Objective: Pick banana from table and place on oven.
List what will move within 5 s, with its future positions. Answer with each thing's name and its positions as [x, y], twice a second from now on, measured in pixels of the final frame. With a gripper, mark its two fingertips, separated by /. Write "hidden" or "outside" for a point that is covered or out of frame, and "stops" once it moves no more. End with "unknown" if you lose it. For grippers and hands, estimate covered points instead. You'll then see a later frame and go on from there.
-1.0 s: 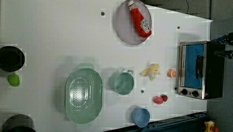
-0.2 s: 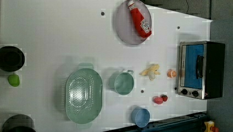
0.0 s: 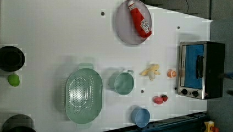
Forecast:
peeled toy banana: [151, 71] [151, 71] [151, 71] [151, 72] [150, 70] [158, 64] [187, 55] [206, 58] [223, 62] [228, 67] [217, 66]
black two-finger gripper: [218, 76]/[226, 92] [170, 67]/[181, 79] [160, 65]/[169, 77] [148, 71]/[156, 81] [143, 73]/[149, 79] [151, 69]/[154, 72] [178, 60]/[182, 64] [197, 62]/[201, 66] [215, 66]/[218, 70] [220, 70]/[223, 74] [212, 67]/[216, 72]

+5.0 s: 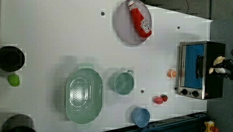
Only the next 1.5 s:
black two-finger gripper: [212, 67]/[215, 71] [216, 65]/[224, 77] [218, 55]/[225, 68] [220, 47]/[226, 61]

